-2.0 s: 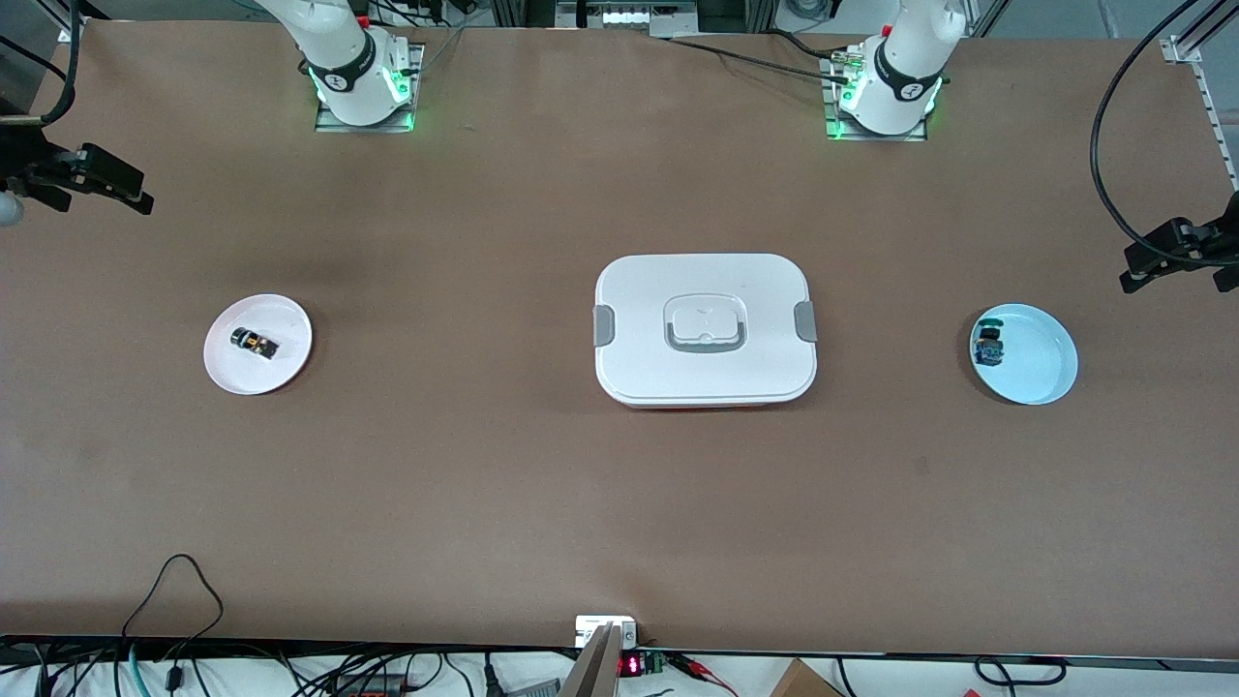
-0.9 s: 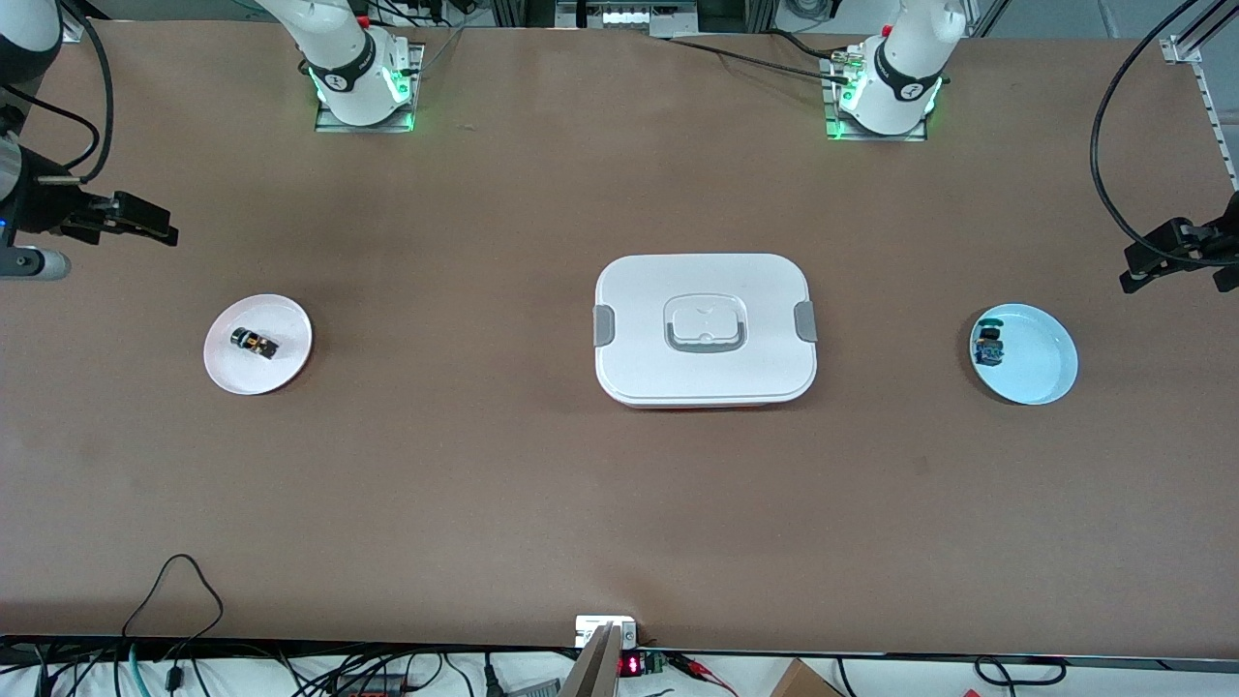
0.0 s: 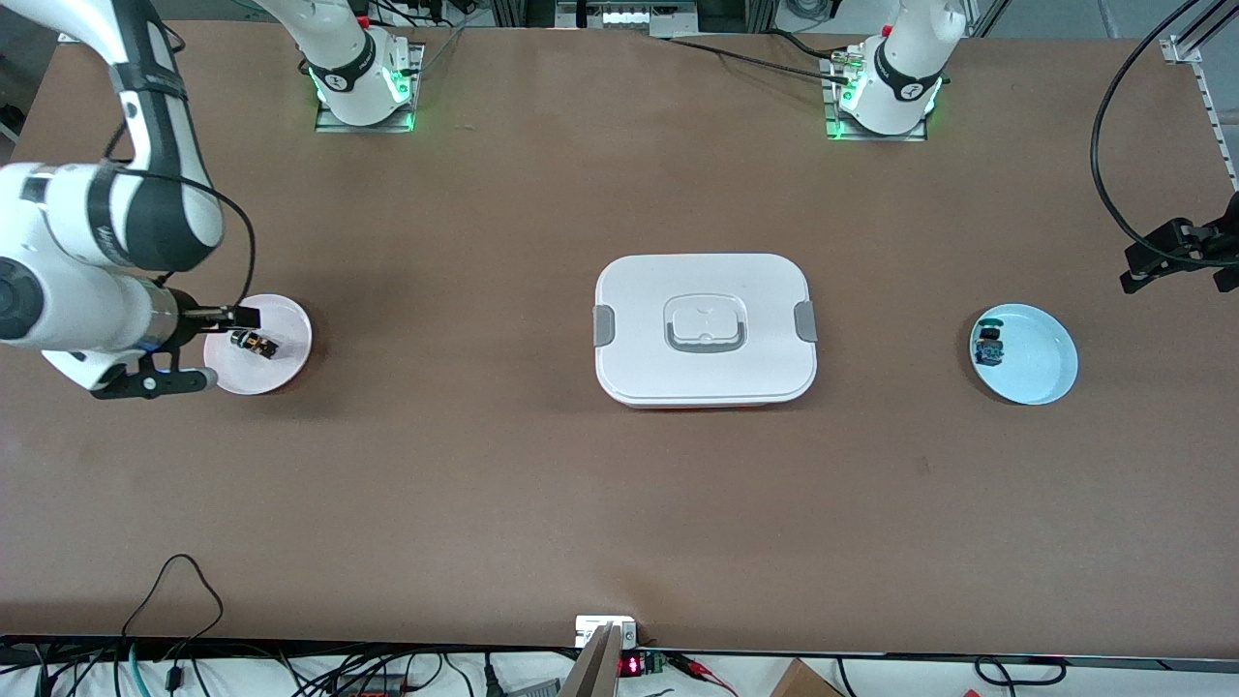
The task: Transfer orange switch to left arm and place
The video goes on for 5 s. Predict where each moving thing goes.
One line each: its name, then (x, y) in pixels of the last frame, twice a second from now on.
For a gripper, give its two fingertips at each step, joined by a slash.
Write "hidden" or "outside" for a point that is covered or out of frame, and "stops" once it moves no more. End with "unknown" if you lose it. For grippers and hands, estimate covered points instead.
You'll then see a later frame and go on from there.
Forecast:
robot's right gripper: (184, 328)/(249, 324) (206, 355)/(266, 349) (210, 334)/(267, 332) (208, 336)/(262, 341) (204, 330)/(256, 338) (214, 328)/(263, 341) (219, 332)/(268, 345) (229, 329)/(276, 342) (234, 331)/(278, 347) (233, 336)/(276, 351) (239, 342)/(275, 347)

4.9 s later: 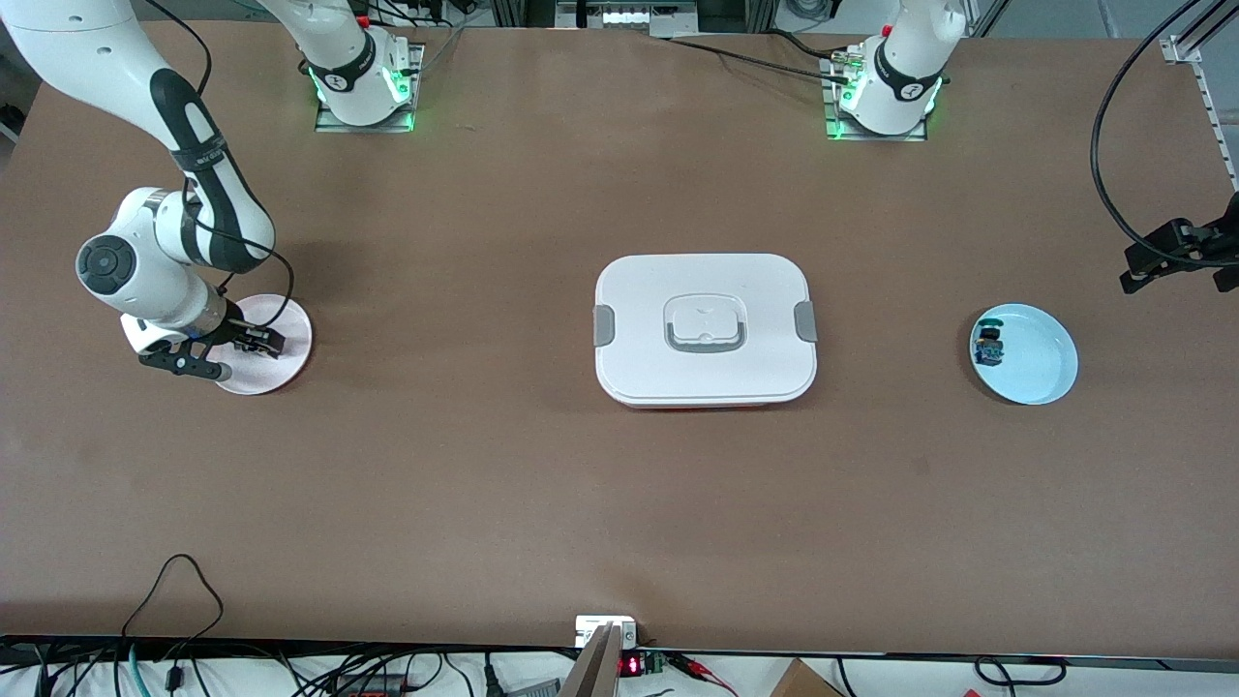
orange and black switch: (255, 341) (250, 335) (199, 307) (184, 273) (219, 263) (252, 280) (298, 295) (366, 300) (448, 294) (520, 280) (577, 273)
robot's left gripper: (1127, 286)/(1215, 285) (1127, 285)/(1215, 284) (1127, 285)/(1215, 284) (1128, 285)/(1216, 284) (1128, 285)/(1215, 284) (1125, 285)/(1213, 284) (1102, 260)/(1185, 263) (1063, 289)/(1111, 296) (962, 313)/(997, 319) (939, 256)/(953, 272) (849, 254)/(846, 268)
robot's right gripper: (239, 340)/(275, 349) (235, 344)/(273, 346) (185, 316)/(230, 316) (137, 269)/(191, 266) (213, 273)/(261, 264) (241, 284)/(286, 268) (289, 315)/(321, 276) (365, 329)/(378, 274) (450, 323)/(454, 265) (537, 305)/(535, 245) (582, 308)/(579, 248)

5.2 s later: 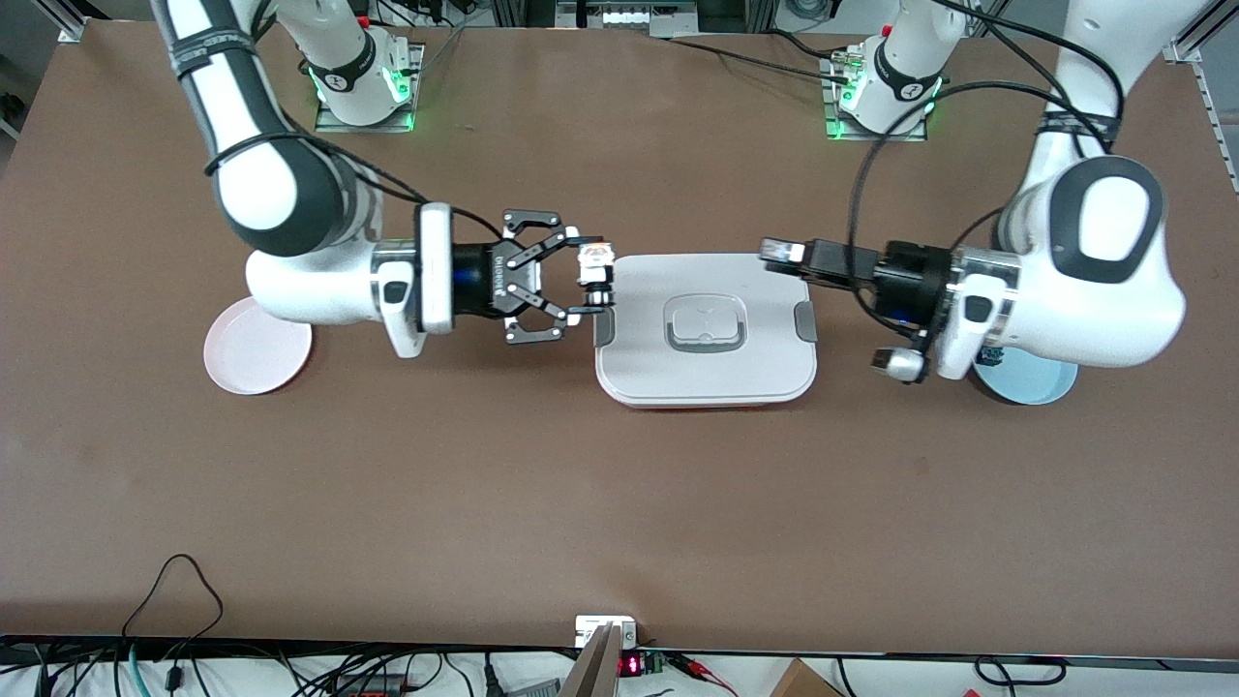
orange and black switch: (596, 273) (626, 267) (647, 263) (648, 261) (647, 257) (650, 256) (667, 264) (729, 274) (916, 296) (1023, 309) (1061, 342)
robot's left gripper: (759, 248)/(764, 260) (665, 247)/(680, 256) (648, 243)/(665, 249) (628, 246)/(641, 249) (632, 254)/(641, 256) (638, 257)/(644, 258) (655, 264)/(660, 265) (715, 273)/(720, 274) (905, 296)/(918, 296) (1025, 308)/(1046, 310) (1051, 339)/(1070, 341)
robot's right gripper: (607, 305)/(606, 244) (649, 294)/(650, 234) (653, 292)/(655, 232) (653, 290)/(655, 230) (654, 288)/(656, 227) (655, 287)/(657, 226) (645, 297)/(648, 218) (622, 314)/(630, 240) (563, 348)/(579, 283) (497, 356)/(517, 300) (426, 348)/(460, 309)

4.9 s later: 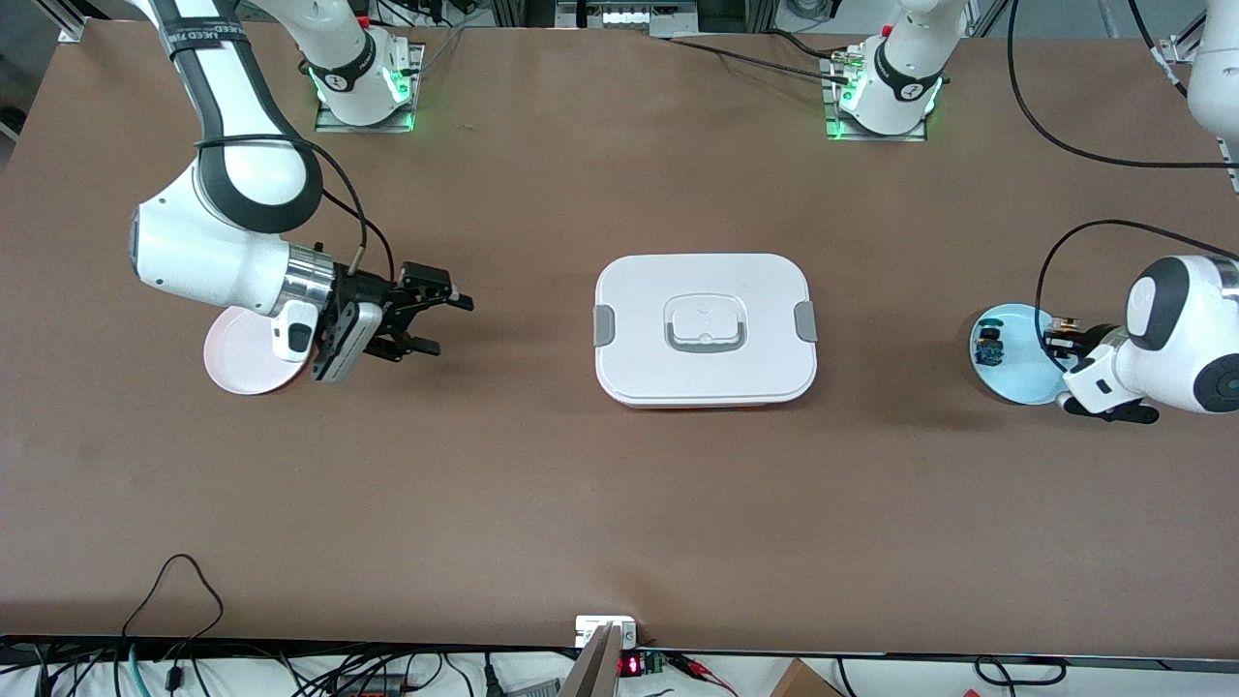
robot's left gripper: (1051, 335)/(1072, 338) (1053, 347)/(1074, 350) (1039, 351)/(1059, 353) (1032, 357)/(1077, 365) (1101, 379)/(1176, 387) (1138, 345)/(1234, 353) (1146, 332)/outside (1099, 339)/(1186, 352) (1086, 338)/(1173, 352) (1043, 313)/(1135, 326) (1044, 280)/(1126, 288)
robot's right gripper: (437, 348)/(468, 307) (316, 311)/(374, 293) (199, 270)/(273, 265) (135, 289)/(212, 279) (119, 292)/(197, 288) (96, 269)/(175, 267) (94, 245)/(173, 244) (91, 238)/(171, 237) stops

